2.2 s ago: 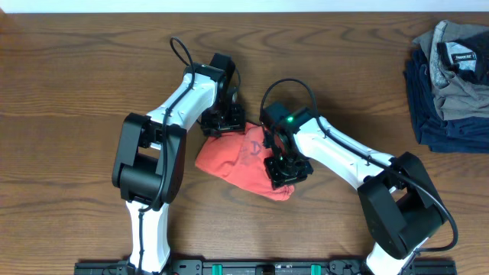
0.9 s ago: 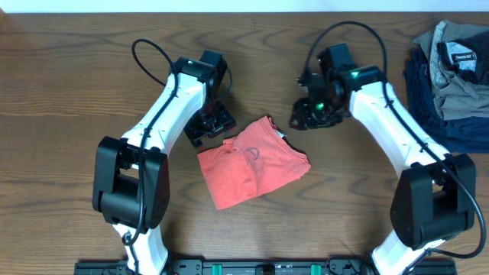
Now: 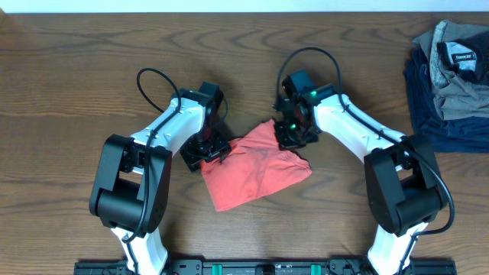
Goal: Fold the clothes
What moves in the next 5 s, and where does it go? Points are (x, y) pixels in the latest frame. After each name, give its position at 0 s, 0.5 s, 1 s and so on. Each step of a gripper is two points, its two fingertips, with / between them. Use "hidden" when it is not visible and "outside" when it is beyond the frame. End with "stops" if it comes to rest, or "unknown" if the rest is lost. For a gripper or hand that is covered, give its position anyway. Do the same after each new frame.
red t-shirt: (254, 166) (255, 167) (254, 167) (253, 166) (252, 160) (258, 157) (260, 156) (255, 150) (161, 114) (101, 116) (89, 121)
robot's left gripper: (200, 172)/(221, 161) (202, 173)/(221, 162) (197, 134)/(224, 120) (209, 139)/(236, 138) (211, 163)/(234, 159) (209, 134)/(241, 125) (227, 131)/(255, 123) (247, 131)/(248, 130) (129, 92)/(130, 91) (55, 111)/(57, 106) (55, 132)/(64, 100)
robot's right gripper: (284, 148)/(284, 148) (300, 149)/(304, 148) (298, 135)/(308, 135) (276, 183)/(284, 182) (284, 134)/(297, 133) (299, 140)/(315, 138) (307, 153)/(321, 152) (314, 159)/(326, 158) (331, 154)/(344, 155) (331, 154)/(344, 155) (319, 152)/(354, 155)

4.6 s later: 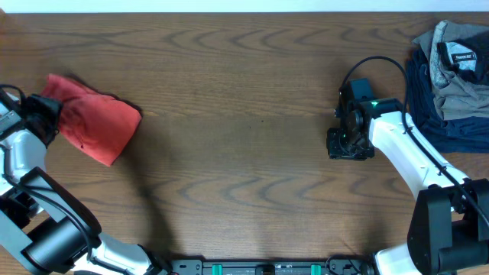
robot's left gripper: (49, 121)/(55, 100) (62, 128)/(73, 96) (132, 108)/(159, 89) (178, 163)/(213, 159) (170, 173)/(207, 169) (154, 158)/(198, 164) (145, 170)/(189, 174) stops
robot's right gripper: (331, 154)/(344, 155) (318, 152)/(354, 155) (318, 151)/(353, 154) (317, 151)/(351, 158) (343, 156)/(378, 169) (365, 161)/(405, 171) (369, 167)/(411, 178) (370, 168)/(411, 179) (363, 159)/(406, 160) (346, 156)/(387, 150) (344, 157)/(385, 150)

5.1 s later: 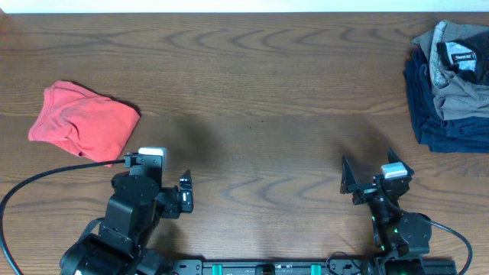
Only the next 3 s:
robot's left gripper: (144, 170)/(188, 173) (144, 170)/(188, 173) (118, 183)/(161, 174) (124, 170)/(162, 160) (125, 161)/(163, 152) stops

